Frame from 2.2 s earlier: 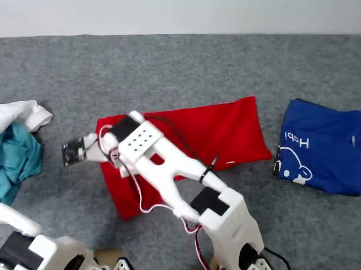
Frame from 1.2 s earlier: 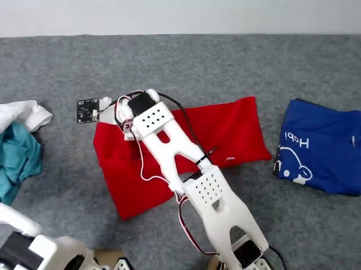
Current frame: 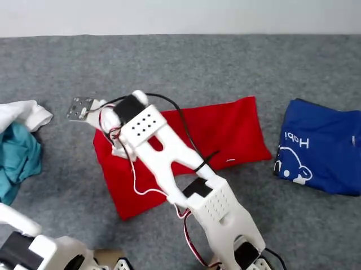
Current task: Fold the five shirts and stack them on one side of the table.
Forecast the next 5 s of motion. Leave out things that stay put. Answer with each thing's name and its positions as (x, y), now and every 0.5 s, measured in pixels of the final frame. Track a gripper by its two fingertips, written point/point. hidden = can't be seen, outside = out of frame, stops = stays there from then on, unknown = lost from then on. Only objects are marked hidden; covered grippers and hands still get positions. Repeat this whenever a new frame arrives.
right gripper: (125, 151)/(127, 147) (133, 155)/(135, 152) (144, 151)/(146, 147) (149, 136)/(152, 133) (134, 139)/(137, 136) (119, 157)/(121, 154) (129, 150)/(131, 146) (138, 142)/(141, 139) (142, 163)/(145, 157) (136, 201)/(140, 193) (133, 202)/(136, 197)

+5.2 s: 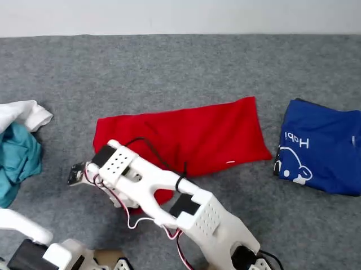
red shirt: (175, 149) (177, 146) (181, 142) stops
right gripper: (131, 202)/(134, 199) (123, 185)/(126, 182) (140, 156)/(143, 153) (145, 139)/(148, 136) (147, 138)/(151, 135) (149, 141)/(155, 136) (149, 142)/(155, 137) (149, 142)/(154, 138) (153, 145)/(157, 142) (162, 152)/(166, 149) (171, 159)/(175, 156)

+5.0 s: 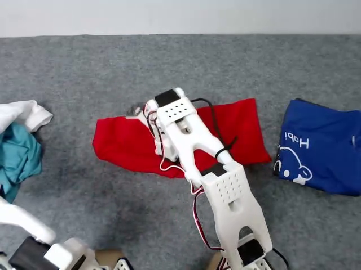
red shirt: (182, 141) (182, 141) (182, 141) (182, 141) (181, 141) (178, 141) (168, 141) (156, 142) (144, 143) (140, 143) (139, 143)
right gripper: (171, 159)/(175, 156) (204, 137)/(209, 136) (232, 124)/(239, 127) (236, 125)/(242, 138) (234, 128)/(239, 136) (228, 130)/(231, 131) (202, 124)/(205, 124) (168, 125)/(171, 124) (134, 136)/(137, 133) (119, 140)/(122, 137) (115, 141)/(121, 137)

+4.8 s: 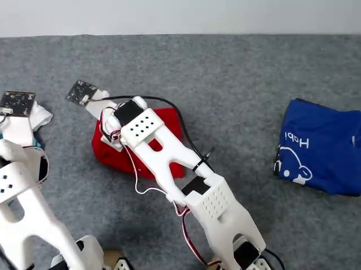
left gripper: (28, 162)/(34, 161) (28, 162)/(34, 161) (21, 164)/(27, 163) outside outside outside (36, 159)/(42, 156) (58, 146)/(63, 143) (85, 130)/(90, 126) (102, 119)/(106, 116) (102, 113)/(106, 110)
right gripper: (112, 142)/(116, 138) (121, 140)/(127, 134) (151, 133)/(156, 129) (141, 141)/(145, 138) (130, 150)/(133, 146) (103, 164)/(106, 161) (137, 132)/(141, 129) (153, 134)/(157, 132) (161, 147)/(165, 145) (168, 159)/(172, 157) (169, 166)/(173, 164)

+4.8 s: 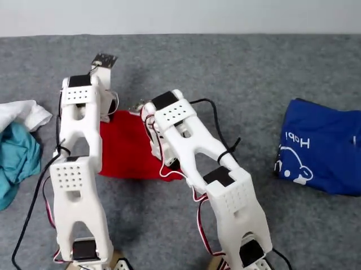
left gripper: (103, 119)/(107, 116) (100, 105)/(104, 101) (93, 111)/(97, 108) (109, 151)/(113, 148) (99, 165)/(103, 162) (87, 146)/(91, 142) (34, 153)/(39, 151) (9, 160)/(14, 158) (6, 161)/(11, 159) stops
right gripper: (170, 165)/(174, 163) (168, 167)/(172, 165) (164, 149)/(168, 147) (171, 125)/(175, 123) (174, 125)/(178, 123) (166, 123)/(170, 121) (171, 134)/(176, 133) (154, 142)/(163, 151) (150, 146)/(158, 155) (151, 150)/(157, 154) (160, 149)/(164, 150)

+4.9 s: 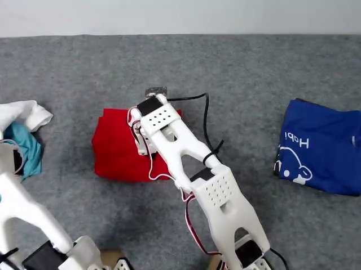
red shirt: (138, 145) (169, 137) (212, 130) (216, 128) (219, 126) (219, 126) (219, 126) (219, 126) (217, 129) stops
left gripper: (6, 161)/(11, 159) (6, 161)/(11, 159) (12, 163)/(17, 161) (11, 164)/(16, 162) (11, 165)/(16, 163) (11, 165)/(16, 163) (11, 165)/(16, 163) (11, 165)/(16, 163) (11, 165)/(16, 163) (14, 163)/(20, 161) (18, 162)/(23, 159)
right gripper: (152, 153)/(156, 154) (192, 134)/(196, 136) (241, 124)/(245, 123) (238, 118)/(244, 117) (233, 114)/(240, 113) (206, 142)/(213, 144) (198, 152)/(204, 154) (201, 140)/(205, 142) (202, 152)/(206, 154) (203, 139)/(209, 142) (205, 126)/(211, 131)

